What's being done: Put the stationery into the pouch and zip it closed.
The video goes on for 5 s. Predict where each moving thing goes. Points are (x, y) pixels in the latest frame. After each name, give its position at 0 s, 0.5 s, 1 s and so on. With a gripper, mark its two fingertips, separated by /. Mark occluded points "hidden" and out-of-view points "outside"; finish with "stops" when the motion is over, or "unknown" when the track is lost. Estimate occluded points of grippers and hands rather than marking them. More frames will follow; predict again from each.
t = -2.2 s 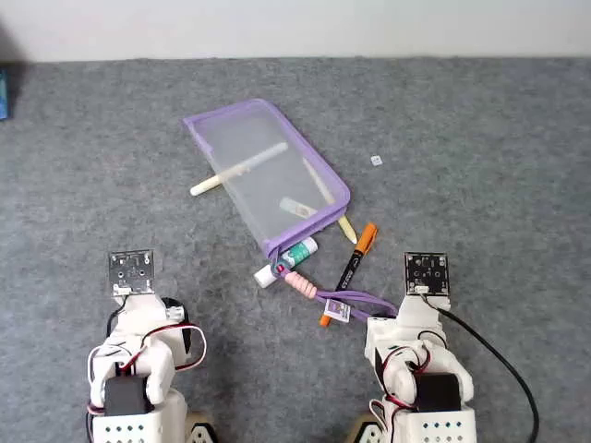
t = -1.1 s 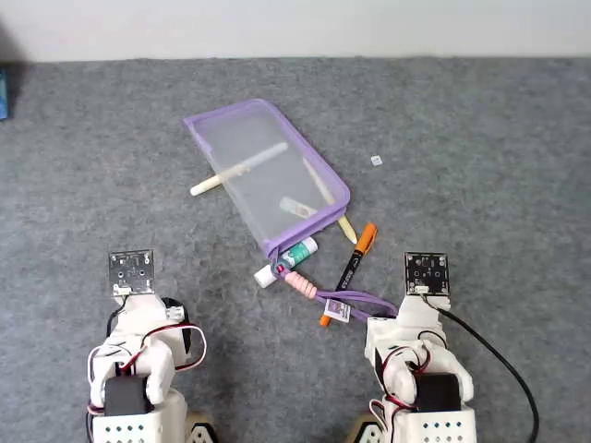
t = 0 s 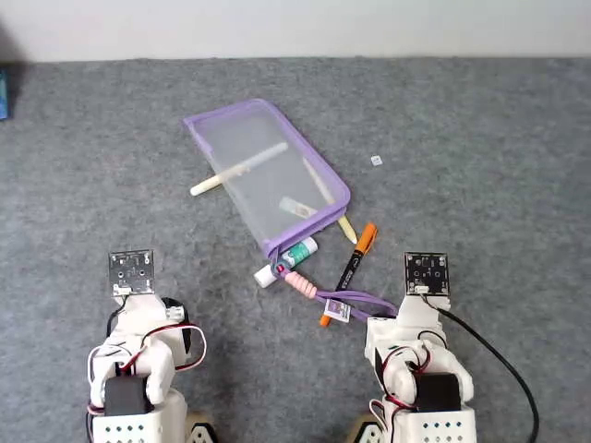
left gripper: (162, 303)/(169, 301) (162, 303)/(169, 301) (162, 303)/(169, 301) (162, 303)/(169, 301) (162, 303)/(169, 301) (162, 303)/(169, 301) (162, 303)/(169, 301) (162, 303)/(169, 301) (169, 301)/(177, 300) (168, 287)/(177, 286) (160, 257)/(175, 257)
right gripper: (389, 317)/(398, 317) (392, 316)/(402, 316) (373, 296)/(384, 295) (337, 285)/(356, 276) (301, 274)/(327, 256) (292, 281)/(315, 263) (293, 288)/(309, 274) (295, 279)/(305, 270) (290, 259)/(301, 250) (283, 247)/(293, 238) (271, 238)/(281, 229)

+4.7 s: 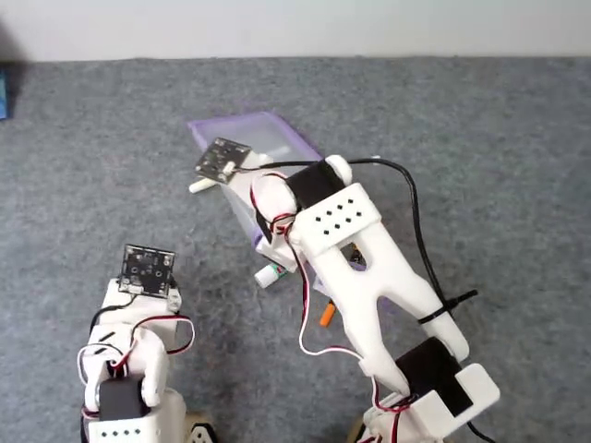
translucent purple zip pouch: (266, 178) (260, 177) (258, 176) (257, 174) (257, 174) (257, 174) (257, 174) (255, 173) (254, 172) (245, 170) (244, 168)
left gripper: (163, 278)/(172, 278) (159, 243)/(176, 244) (187, 234)/(225, 242) (192, 224)/(239, 229) (190, 221)/(237, 226) (194, 225)/(240, 233) (201, 227)/(247, 240) (205, 220)/(249, 233) (186, 208)/(229, 213) (187, 196)/(200, 195) (184, 209)/(193, 209)
right gripper: (279, 243)/(289, 234) (265, 234)/(275, 225) (264, 230)/(274, 221) (262, 225)/(272, 215) (260, 224)/(270, 215) (259, 226)/(269, 217) (257, 227)/(267, 218) (255, 222)/(265, 213) (254, 224)/(264, 215) (250, 228)/(260, 219) (262, 218)/(272, 209)

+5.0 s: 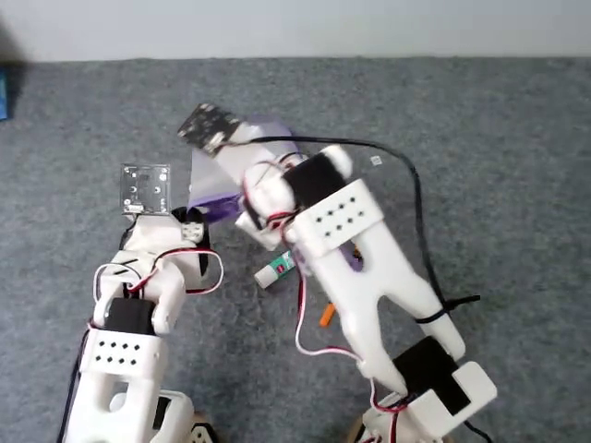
translucent purple zip pouch: (244, 168) (242, 171) (230, 179) (215, 195) (203, 214) (192, 233) (187, 241) stops
orange and black marker: (348, 274) (348, 274) (348, 274) (348, 274) (348, 274) (348, 274) (348, 274) (348, 274) (348, 273) (349, 271) (348, 258)
left gripper: (184, 209)/(193, 209) (178, 209)/(187, 209) (159, 199)/(168, 200) (140, 199)/(148, 200) (126, 209)/(134, 209) (113, 218)/(121, 219) (107, 222)/(115, 222) stops
right gripper: (262, 218)/(272, 209) (313, 203)/(323, 195) (325, 189)/(335, 180) (325, 188)/(340, 177) (335, 196)/(358, 182) (344, 204)/(376, 187) (350, 228)/(388, 215) (352, 250)/(394, 245) (349, 248)/(389, 248) (348, 241)/(373, 241) (345, 226)/(358, 226)

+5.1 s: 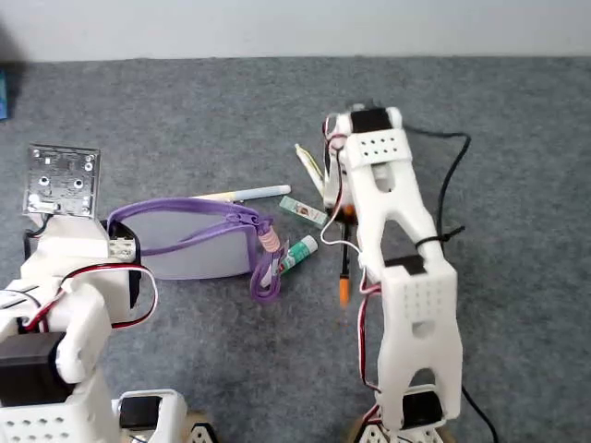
orange and black marker: (346, 247) (328, 216) (276, 183) (195, 156) hidden hidden hidden hidden hidden hidden hidden
yellow click pen: (321, 188) (321, 188) (321, 188) hidden hidden (321, 188) (321, 188) (323, 189) (329, 192) (336, 206) (342, 227)
right gripper: (343, 217)/(356, 217) (319, 183)/(337, 180) (264, 158)/(288, 153) (182, 136)/(208, 128) (159, 138)/(198, 118) (184, 144)/(225, 122) (305, 158)/(341, 149) (313, 182)/(344, 175) (322, 193)/(344, 189) (329, 205)/(346, 202) (335, 218)/(349, 215)

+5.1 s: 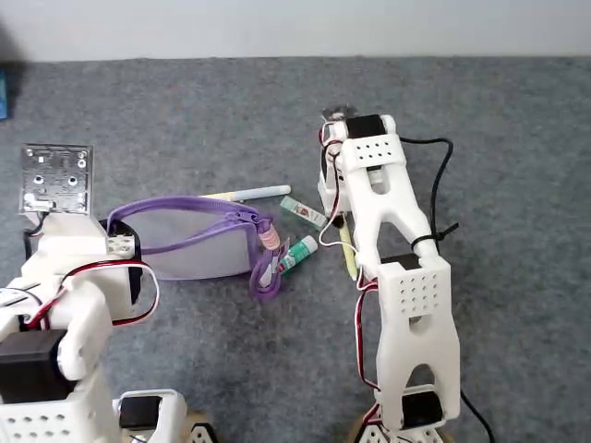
yellow click pen: (344, 231) (344, 229) (343, 232) (325, 223) (307, 215) (224, 166) (176, 168) (202, 212) hidden hidden hidden
right gripper: (336, 221)/(350, 218) (332, 204)/(353, 200) (331, 200)/(344, 197) (313, 196)/(330, 191) (295, 191)/(316, 185) (211, 149)/(233, 140) (155, 155)/(179, 137) (180, 186)/(215, 155) (233, 191)/(263, 166) (286, 196)/(312, 177) (302, 204)/(328, 186)

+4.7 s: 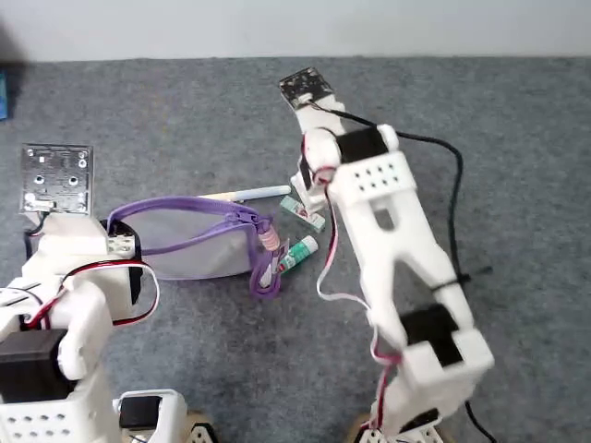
pale green eraser: (303, 213) (303, 213) hidden hidden hidden (329, 170) (283, 153) (210, 154) (174, 193) (181, 211) hidden
right gripper: (307, 197)/(331, 182) (299, 209)/(325, 189) (295, 213)/(313, 196) (293, 204)/(307, 190) (302, 171)/(316, 159) (309, 164)/(330, 152) (260, 151)/(289, 140) (185, 151)/(214, 138) (149, 185)/(178, 163) (183, 190)/(207, 169) (248, 196)/(261, 191)

